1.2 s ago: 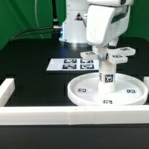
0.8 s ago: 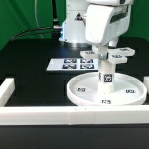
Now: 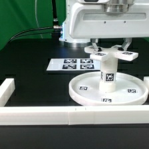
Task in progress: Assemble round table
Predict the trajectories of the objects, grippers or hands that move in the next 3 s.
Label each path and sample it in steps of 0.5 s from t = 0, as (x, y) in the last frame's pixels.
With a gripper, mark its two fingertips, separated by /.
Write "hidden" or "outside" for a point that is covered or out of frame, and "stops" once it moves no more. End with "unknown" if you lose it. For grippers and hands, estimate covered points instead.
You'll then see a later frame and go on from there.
gripper: (101, 56)/(118, 55) (101, 55)/(119, 56) (103, 53)/(118, 57) (104, 53)/(116, 58) (108, 53)/(111, 58) (111, 53)/(107, 58) (113, 36)/(110, 41)

